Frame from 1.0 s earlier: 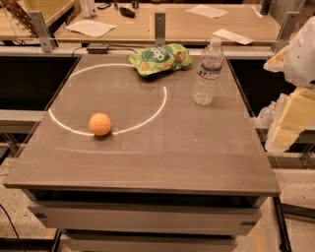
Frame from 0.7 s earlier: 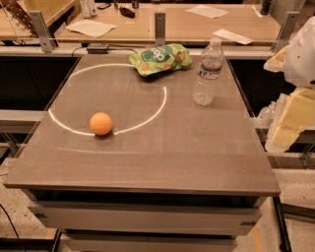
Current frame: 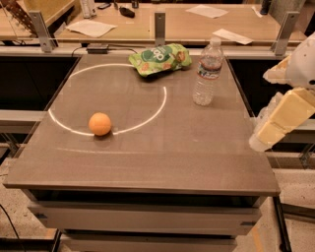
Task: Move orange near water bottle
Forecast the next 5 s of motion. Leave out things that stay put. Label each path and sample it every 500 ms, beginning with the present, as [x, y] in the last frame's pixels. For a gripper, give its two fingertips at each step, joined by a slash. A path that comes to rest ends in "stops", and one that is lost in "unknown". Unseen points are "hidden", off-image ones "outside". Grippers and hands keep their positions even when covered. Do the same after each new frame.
robot gripper: [254, 146]/[265, 76] [216, 145]/[241, 86] [178, 150]/[209, 90] [151, 159]/[189, 96] [140, 162]/[183, 100] [134, 166]/[179, 107] [127, 170]/[176, 114] [108, 172]/[160, 116] [94, 175]/[145, 116] [89, 171]/[145, 116] [86, 162]/[144, 113]

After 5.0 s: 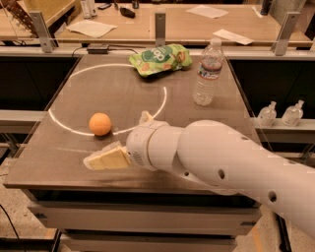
orange: [100, 124] [100, 124] [100, 124] [100, 124] [100, 124] [101, 124] [118, 119] [145, 117] [181, 121] [203, 124] [208, 117]
robot gripper: [86, 162]/[144, 113] [85, 156]/[141, 109] [81, 149]/[135, 104] [78, 144]/[127, 103] [78, 140]/[118, 106] [87, 132]/[106, 114] [105, 126]/[123, 111] [131, 123]/[152, 108] [167, 126]/[190, 112] [188, 128]/[212, 116] [193, 121]/[217, 109]

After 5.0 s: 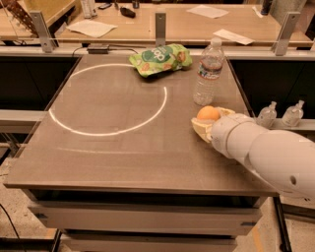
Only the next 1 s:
orange: [208, 117] [203, 108] [203, 111]
robot gripper: [193, 121]/[217, 109] [190, 111]/[212, 101] [190, 113]/[212, 104]

